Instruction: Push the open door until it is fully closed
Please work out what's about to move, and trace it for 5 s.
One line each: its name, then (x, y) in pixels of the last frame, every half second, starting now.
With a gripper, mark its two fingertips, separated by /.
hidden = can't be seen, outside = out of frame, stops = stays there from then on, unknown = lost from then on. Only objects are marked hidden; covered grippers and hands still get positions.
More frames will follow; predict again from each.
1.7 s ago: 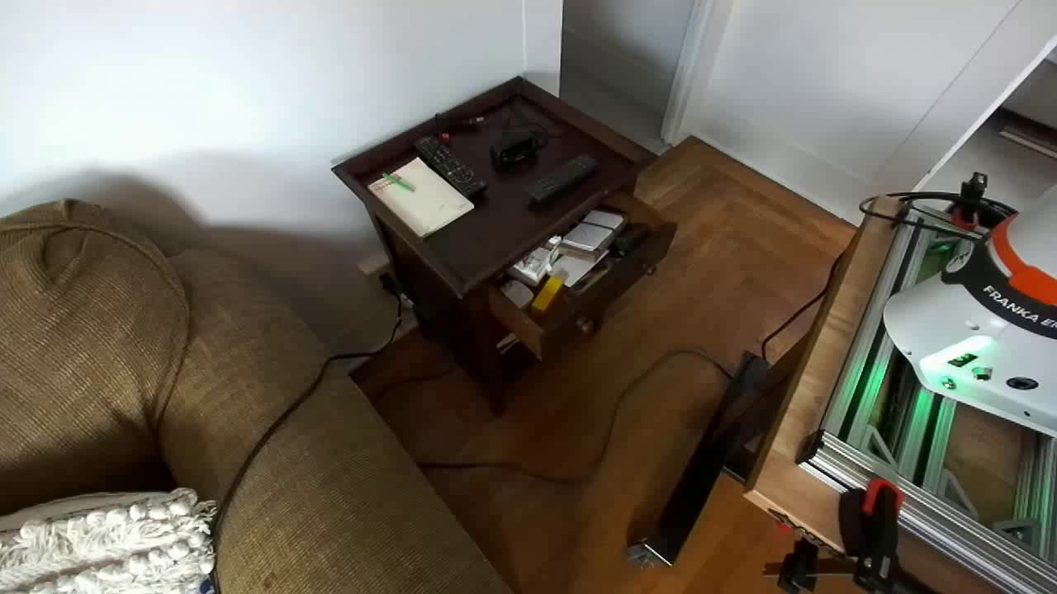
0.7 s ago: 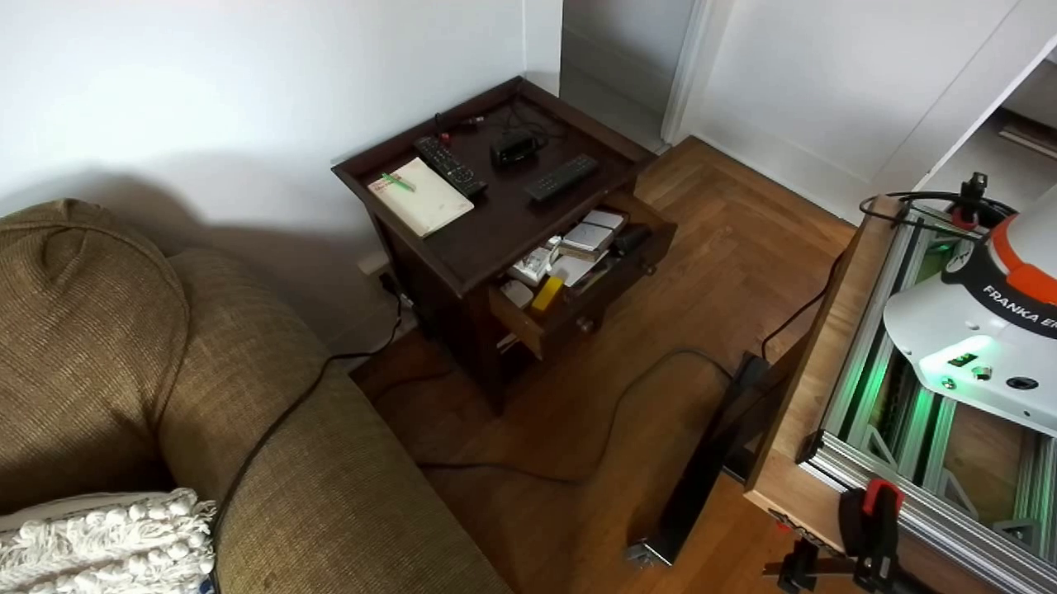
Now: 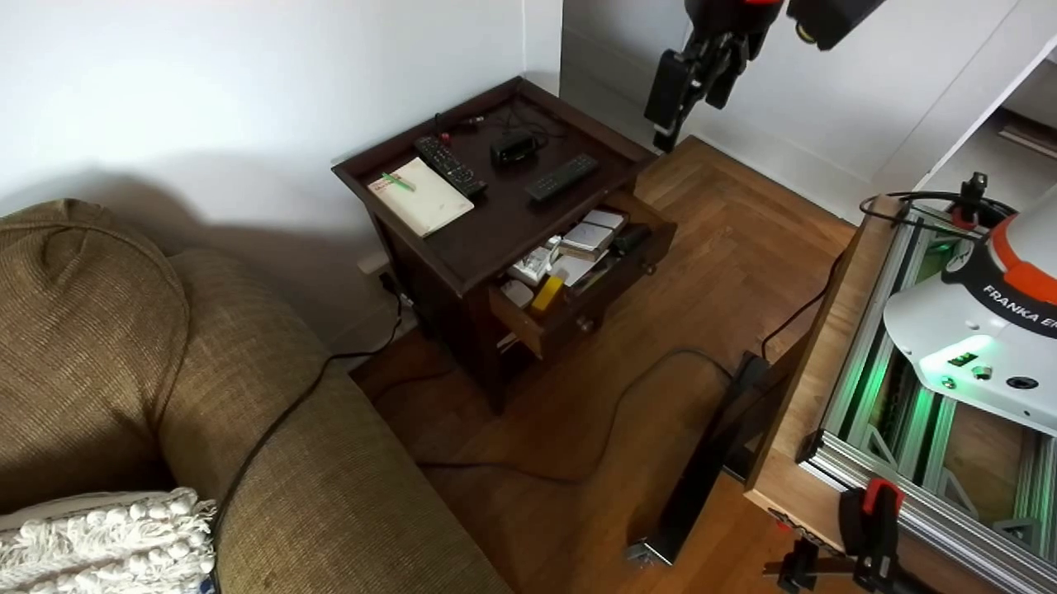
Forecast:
gripper: (713, 105)/(666, 146) (704, 176)/(660, 209) (709, 167)/(673, 186) (713, 176)/(681, 196) (707, 173)/(675, 194) (698, 216)/(665, 239) (712, 241)/(677, 264) (696, 254)/(663, 276) (682, 258)/(649, 278) (668, 263)/(637, 282) (657, 267)/(628, 287)

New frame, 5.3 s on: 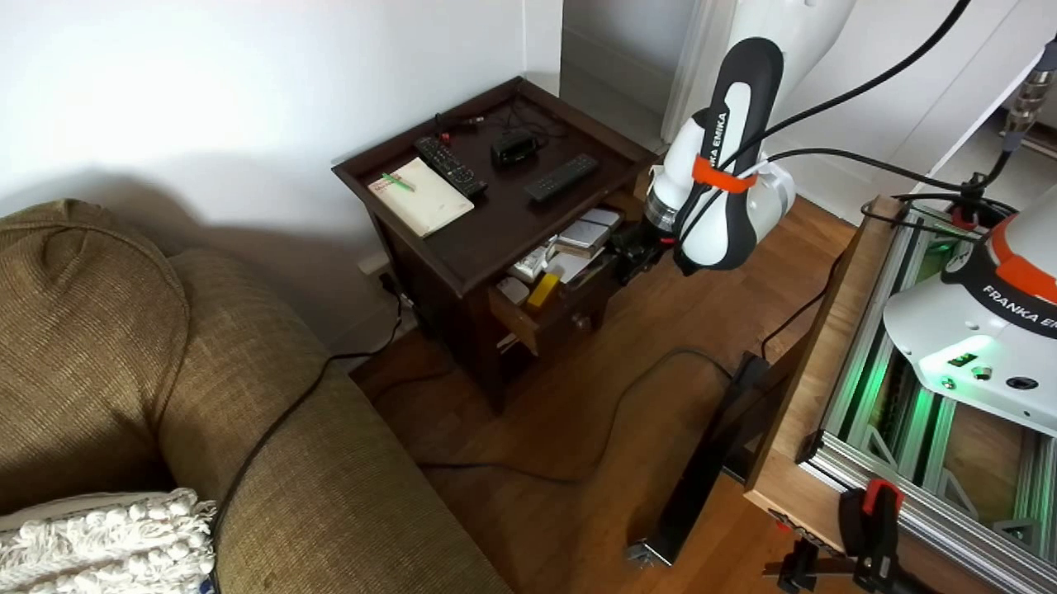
dark wooden drawer: (576, 269) (564, 260) (561, 258) (555, 254) (549, 249) (544, 245) stops
gripper: (649, 262)/(621, 283) (631, 248)/(603, 269) (627, 248)/(600, 269) (609, 236)/(582, 256) (603, 232)/(576, 251) (602, 231)/(575, 250) (595, 226)/(568, 243) (595, 225)/(571, 246) (606, 221)/(582, 246) (629, 221)/(602, 249) (645, 174)/(611, 197)

